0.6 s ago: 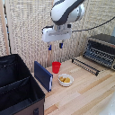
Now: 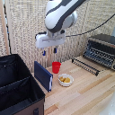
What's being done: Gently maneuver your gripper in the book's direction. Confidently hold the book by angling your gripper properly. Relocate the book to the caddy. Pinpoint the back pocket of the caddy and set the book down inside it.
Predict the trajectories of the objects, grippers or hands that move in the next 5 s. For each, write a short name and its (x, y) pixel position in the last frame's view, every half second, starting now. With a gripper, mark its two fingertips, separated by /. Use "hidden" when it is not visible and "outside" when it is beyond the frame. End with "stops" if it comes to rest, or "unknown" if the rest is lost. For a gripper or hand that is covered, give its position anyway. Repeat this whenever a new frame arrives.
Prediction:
dark blue book: (43, 76) (43, 76) (43, 76) (43, 76) (43, 76) (41, 74) (40, 64) (40, 55) (40, 46) (40, 37) (38, 41)
gripper: (55, 52)/(46, 54) (48, 59)/(39, 61) (45, 66)/(36, 69) (47, 72)/(37, 74) (44, 73)/(40, 74) (42, 71)/(40, 72) (40, 60)/(38, 60) (42, 47)/(39, 47) (44, 36)/(41, 35) (44, 33)/(41, 32) (42, 36)/(39, 36)

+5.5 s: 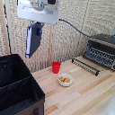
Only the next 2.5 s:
dark blue book: (34, 39) (30, 41) (23, 45) (19, 40) (13, 36) (7, 43)
gripper: (38, 34)/(35, 33) (35, 34)/(32, 34) (28, 42)/(24, 41) (25, 35)/(21, 34) (19, 31)/(16, 30) (10, 40)/(7, 38)

